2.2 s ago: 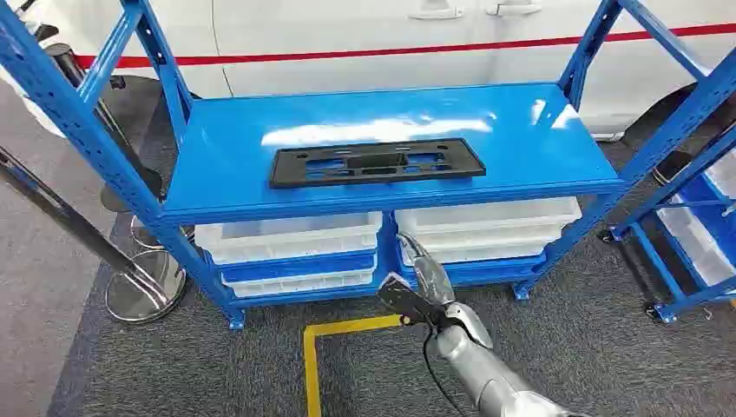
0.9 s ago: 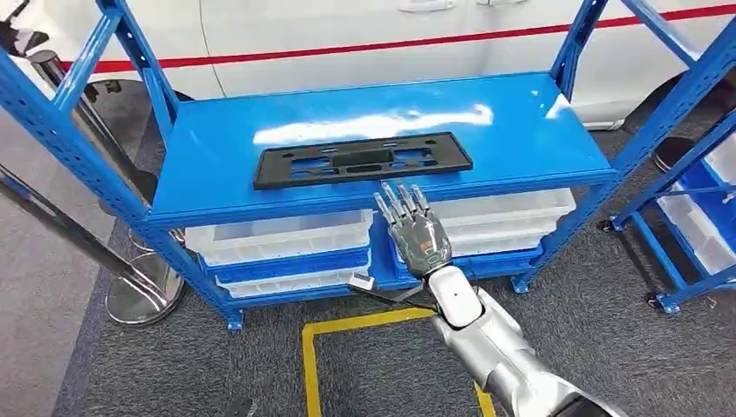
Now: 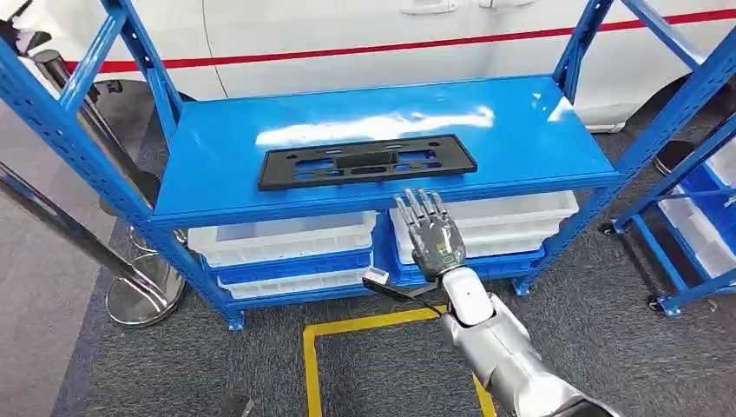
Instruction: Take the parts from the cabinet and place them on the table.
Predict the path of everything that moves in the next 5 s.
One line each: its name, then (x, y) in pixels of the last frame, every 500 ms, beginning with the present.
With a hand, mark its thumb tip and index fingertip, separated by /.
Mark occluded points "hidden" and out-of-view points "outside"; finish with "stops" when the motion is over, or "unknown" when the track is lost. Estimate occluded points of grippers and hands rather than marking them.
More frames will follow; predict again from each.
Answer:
black license plate holder: (366, 161) (353, 174) (367, 180) (364, 204) (361, 228) (345, 235) (342, 235) (346, 224) (350, 215) (356, 210) (369, 199)
right robot hand: (412, 252)/(396, 197) (420, 248)/(409, 185) (417, 250)/(408, 189) (424, 251)/(419, 187) (430, 252)/(430, 185) (448, 248)/(455, 178) (454, 239)/(460, 190) (461, 228)/(466, 202) (466, 219)/(469, 201) (470, 213)/(473, 196) (474, 216)/(481, 199)

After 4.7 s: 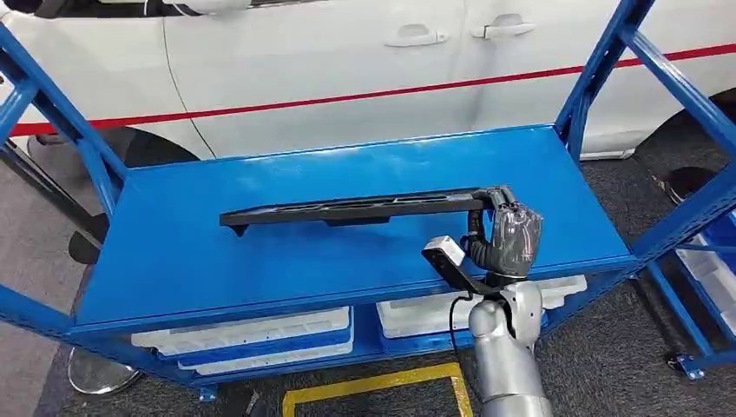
black license plate holder: (359, 207) (376, 193) (376, 188) (365, 187) (353, 187) (363, 185) (353, 184) (352, 184) (355, 184) stops
right robot hand: (473, 211)/(476, 194) (475, 220)/(483, 203) (468, 227)/(482, 206) (456, 233)/(475, 207) (443, 240)/(468, 207) (449, 243)/(466, 176) (461, 234)/(474, 170) (446, 238)/(451, 176) (427, 247)/(424, 187) (398, 264)/(385, 208) (381, 266)/(361, 213)

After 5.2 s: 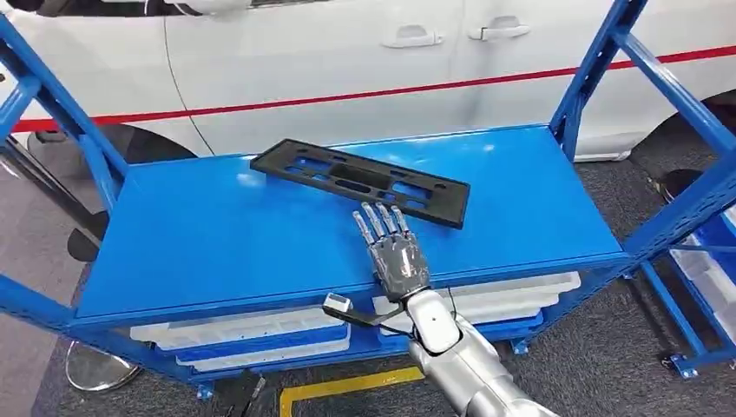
black license plate holder: (361, 182) (356, 183) (361, 183) (363, 182) (362, 181) (363, 184) (365, 187) (366, 189) (370, 193) (372, 198) (373, 203)
right robot hand: (376, 265)/(354, 212) (379, 259)/(364, 202) (384, 259)/(375, 198) (392, 262)/(383, 199) (405, 256)/(397, 194) (409, 255)/(403, 193) (413, 253)/(408, 192) (416, 252)/(412, 191) (419, 250)/(416, 191) (422, 250)/(420, 192) (425, 251)/(424, 194)

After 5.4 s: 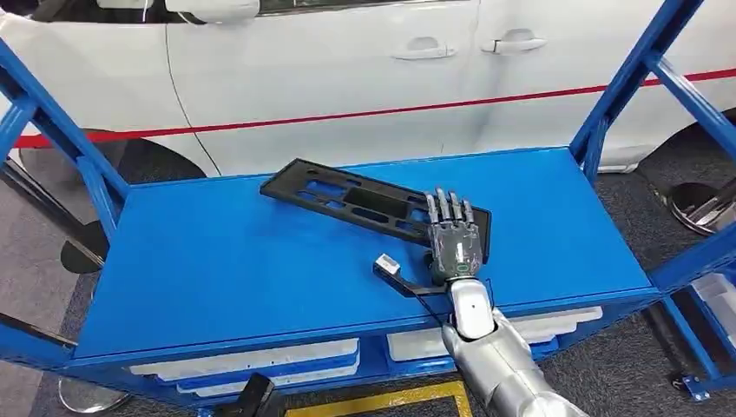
black license plate holder: (375, 207) (368, 212) (368, 218) (373, 223) (339, 183) (302, 197) (295, 218) (285, 226) (272, 223) (260, 221) (248, 231)
right robot hand: (428, 251)/(428, 195) (433, 249)/(433, 192) (436, 247)/(434, 201) (437, 245)/(434, 218) (427, 220)/(424, 176) (411, 222)/(404, 172) (406, 235)/(399, 190) (399, 239)/(393, 193) (392, 237)/(386, 186) (385, 234)/(379, 180) (376, 241)/(365, 188)

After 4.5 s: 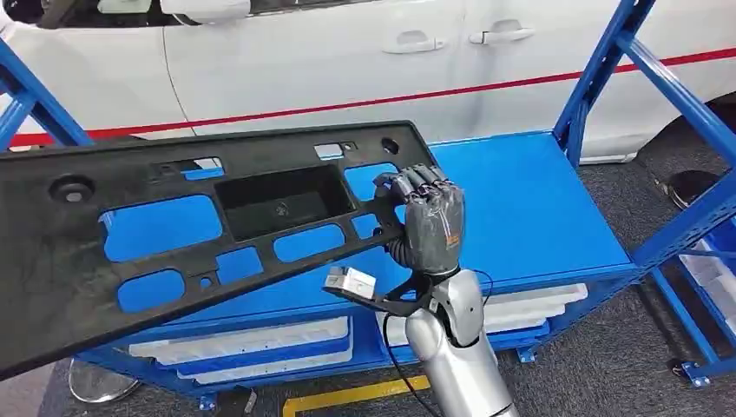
black license plate holder: (260, 221) (248, 231) (243, 239) (246, 245) (249, 252) (242, 262) (233, 273) (225, 281) (222, 279) (216, 278) (212, 280)
right robot hand: (385, 234)/(379, 180) (376, 241)/(365, 188) (370, 248)/(357, 197) (370, 256)/(358, 206) (370, 263)/(360, 215) (367, 267)/(354, 218) (362, 271)/(347, 220) (358, 272)/(341, 221) (356, 269)/(337, 218) (352, 269)/(334, 217) (352, 270)/(331, 218)

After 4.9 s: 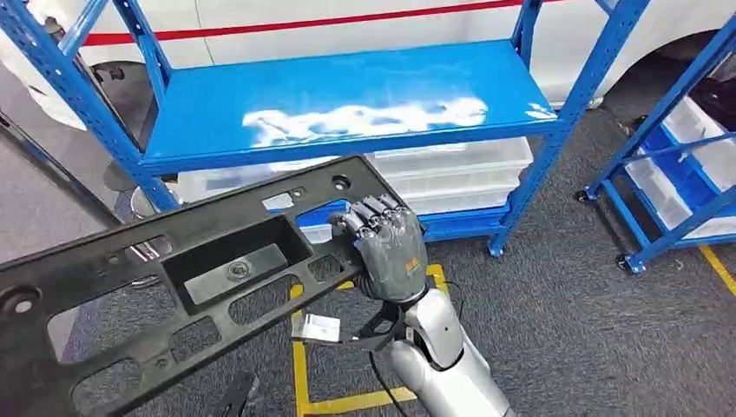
black license plate holder: (213, 280) (212, 281) (213, 288) (215, 283) (216, 290) (215, 293) (216, 294) (219, 295) (219, 302) (217, 304) (216, 309)
right robot hand: (352, 270)/(331, 218) (351, 272)/(330, 220) (352, 278)/(332, 227) (353, 275)/(333, 223) (353, 279)/(336, 228) (352, 279)/(334, 229) (353, 279)/(334, 229) (355, 280)/(335, 231) (354, 283)/(333, 234) (353, 285)/(330, 235) (351, 286)/(327, 238)

